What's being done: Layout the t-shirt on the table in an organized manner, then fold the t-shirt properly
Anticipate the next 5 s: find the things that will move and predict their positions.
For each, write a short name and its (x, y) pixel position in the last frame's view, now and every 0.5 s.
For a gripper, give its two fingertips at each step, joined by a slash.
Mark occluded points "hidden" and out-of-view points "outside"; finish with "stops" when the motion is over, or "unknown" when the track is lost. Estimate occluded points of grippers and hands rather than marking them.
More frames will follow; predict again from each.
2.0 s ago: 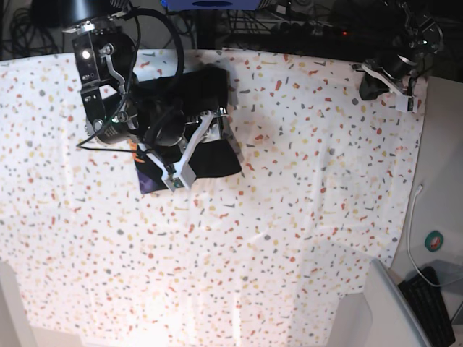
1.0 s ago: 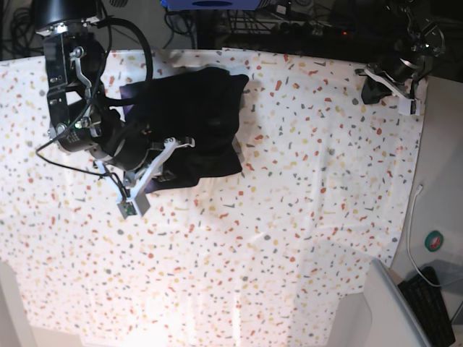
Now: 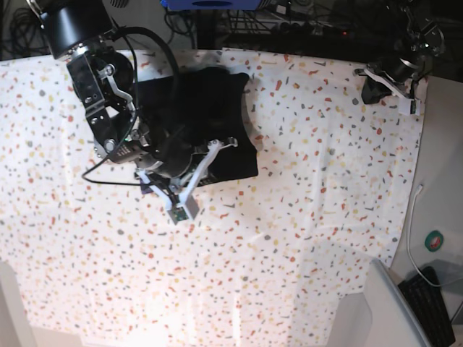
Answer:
black t-shirt with orange print: (190, 129) (190, 129) (190, 129) (185, 128) (177, 132) (167, 141) (165, 142) (165, 142) (161, 142) (204, 150) (192, 124)
robot's left gripper: (370, 99)/(370, 99) (369, 100)/(369, 100) (369, 100)/(369, 100) (370, 100)/(369, 100) (369, 99)/(369, 99) (362, 101)/(362, 101) (290, 152)/(258, 137) (219, 157)/(187, 142) (198, 144)/(176, 137) (230, 157)/(227, 154) (205, 155)/(206, 149)
robot's right gripper: (215, 183)/(214, 183) (208, 180)/(208, 180) (187, 143)/(186, 144) (132, 133)/(132, 133) (151, 186)/(150, 186) (128, 201)/(127, 201) (138, 194)/(137, 194) (115, 183)/(115, 183) (46, 179)/(46, 179) (41, 163)/(40, 163) (44, 152)/(44, 152)

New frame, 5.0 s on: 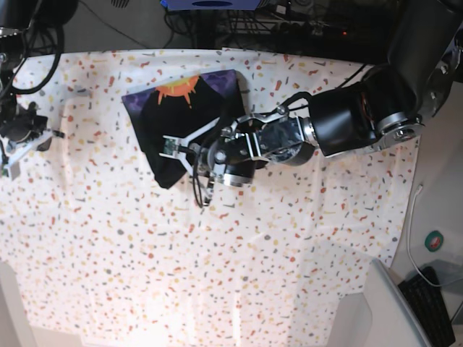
black t-shirt with orange print: (192, 124) (169, 119) (167, 119) (166, 126) (166, 127) (169, 120) (170, 119) (168, 119) stops
robot's left gripper: (205, 155)/(206, 149) (169, 157)/(171, 152) (167, 156)/(170, 150) (148, 182)/(160, 148) (181, 142)/(181, 142) (212, 87)/(212, 87) (208, 89)/(208, 89) (208, 111)/(208, 110) (216, 101)/(215, 101) (243, 69)/(243, 68) (296, 12)/(296, 12)
robot's right gripper: (44, 152)/(44, 152) (56, 141)/(56, 141) (60, 140)/(59, 140) (60, 142)/(59, 142) (74, 133)/(74, 133) (134, 95)/(133, 96) (134, 88)/(133, 88) (121, 121)/(120, 121) (127, 155)/(127, 155) (120, 174)/(119, 174) (60, 52)/(60, 52)

